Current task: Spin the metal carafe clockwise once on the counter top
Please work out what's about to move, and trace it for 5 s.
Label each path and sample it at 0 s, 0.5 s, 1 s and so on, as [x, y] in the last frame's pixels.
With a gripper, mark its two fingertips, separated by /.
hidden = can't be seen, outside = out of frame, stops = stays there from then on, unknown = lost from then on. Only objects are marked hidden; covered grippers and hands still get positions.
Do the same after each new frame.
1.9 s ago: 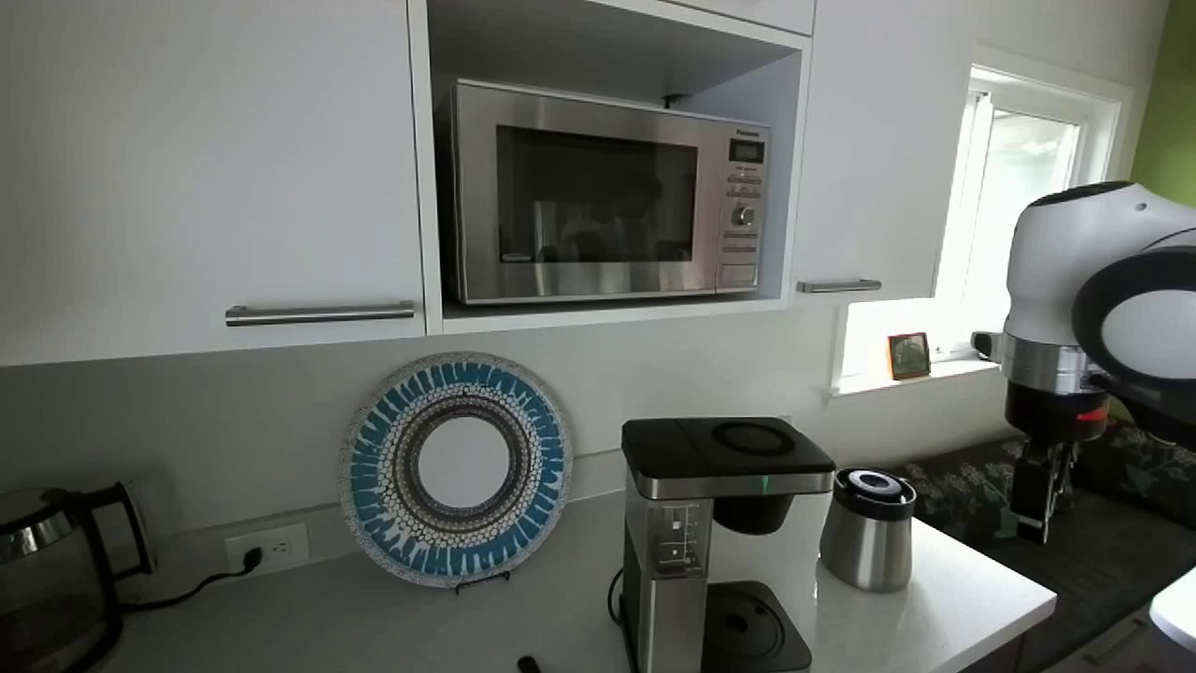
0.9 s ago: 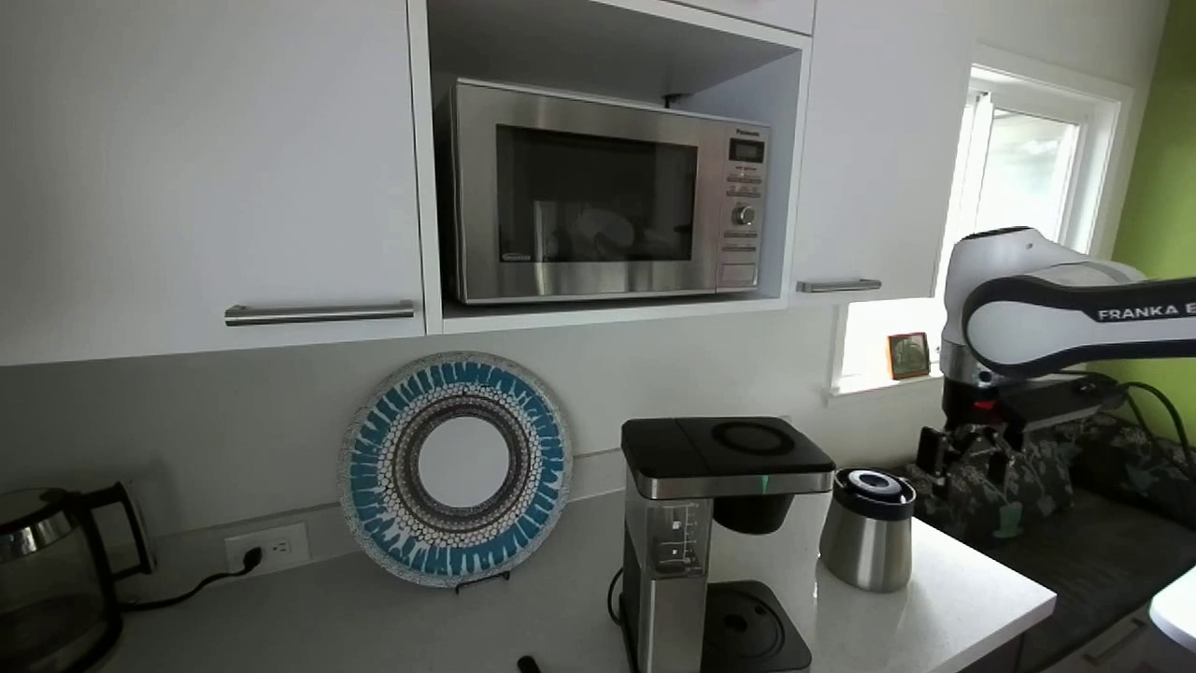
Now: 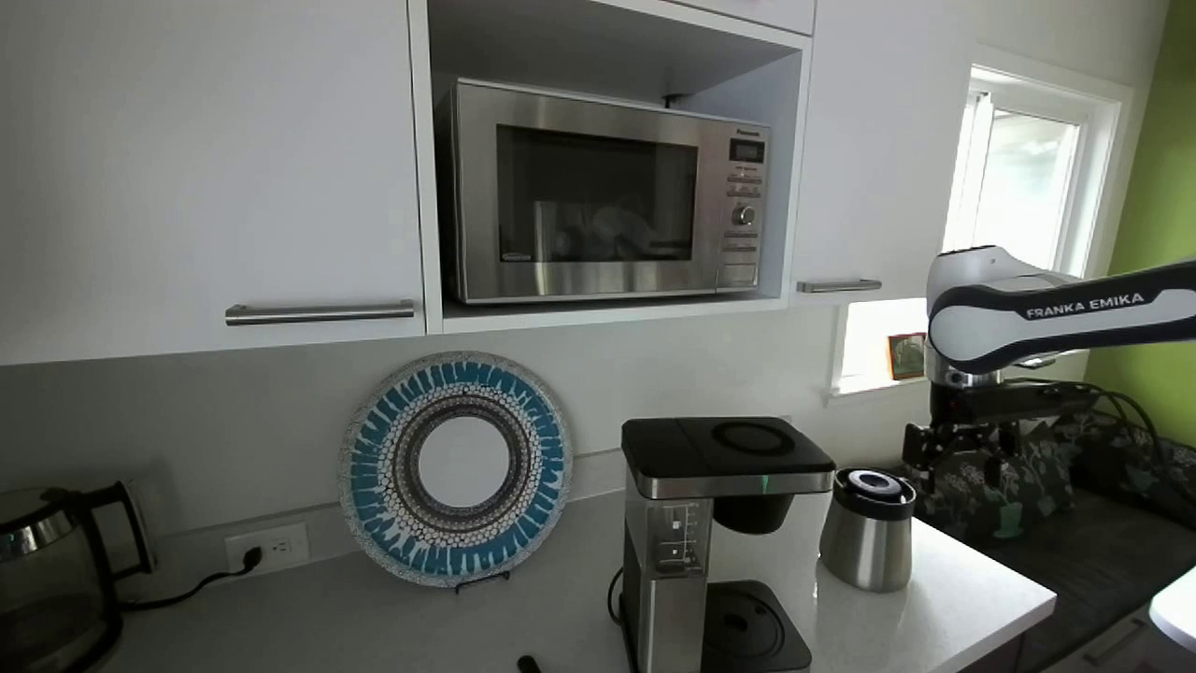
gripper: [992, 484]/[933, 492] [981, 482]/[918, 478] [964, 482]/[905, 466] [958, 482]/[903, 462] [959, 484]/[907, 462] [950, 491]/[900, 469] [943, 494]/[895, 473] [925, 495]/[896, 481] [915, 492]/[899, 483] [919, 492]/[904, 483] [926, 494]/[916, 484]

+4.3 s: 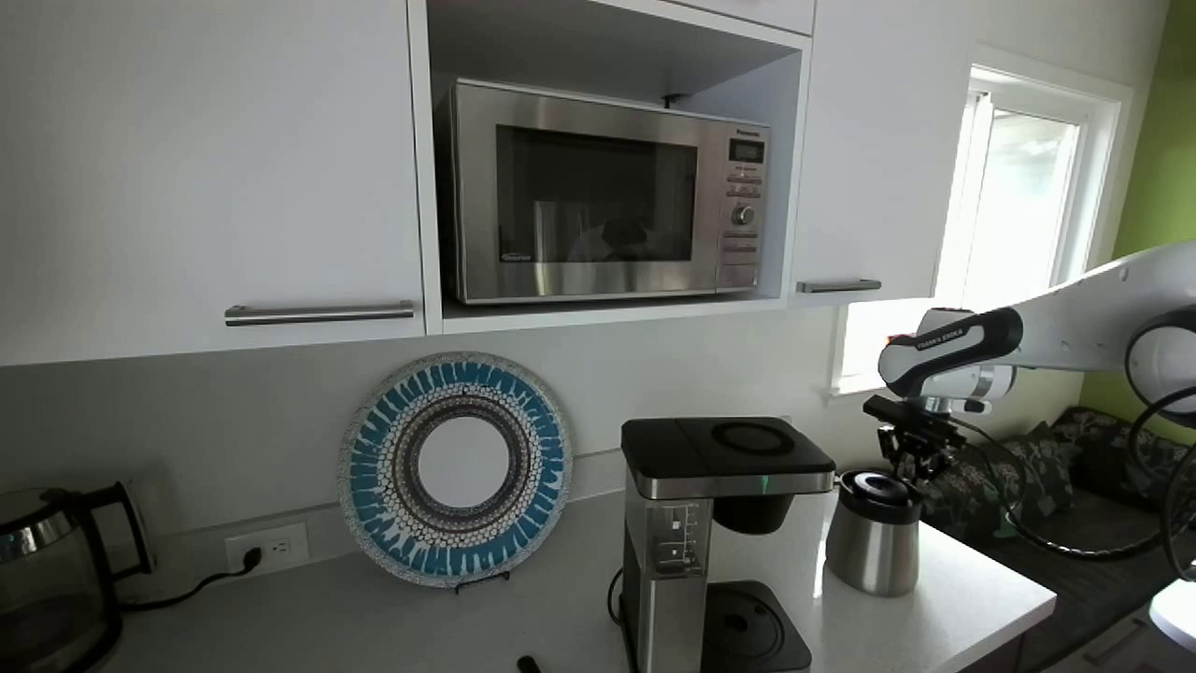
stainless steel carafe with black lid: [873, 533] [872, 527] [871, 520] [871, 517] [872, 515] [882, 520] [889, 523] [900, 523] stops
gripper: [915, 491]/[899, 483] [924, 493]/[911, 483] [929, 495]/[922, 486] [930, 495]/[924, 486] [928, 499]/[927, 490] [943, 508]/[947, 501] [941, 516]/[950, 510] [949, 518]/[960, 512] [940, 505]/[964, 491] [942, 468]/[957, 443] [970, 454]/[959, 421]

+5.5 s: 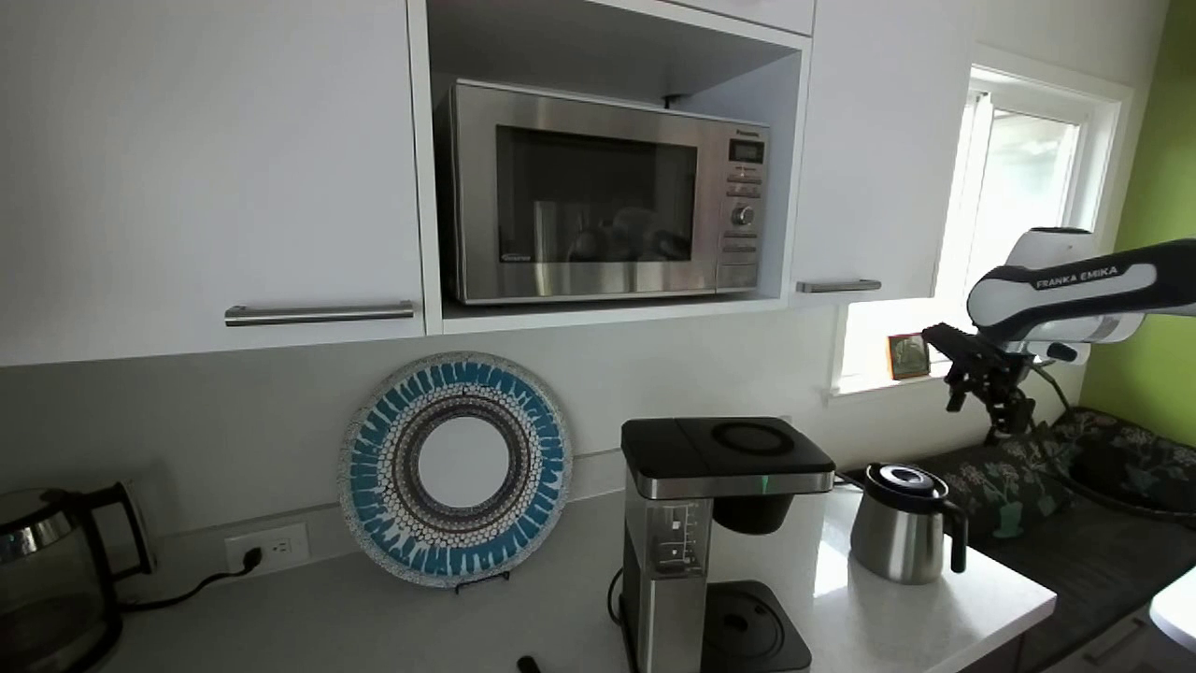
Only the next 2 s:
gripper: [992, 444]/[956, 412] [993, 439]/[952, 407] [1011, 423]/[956, 394] [1023, 420]/[963, 396] [1022, 421]/[968, 408]

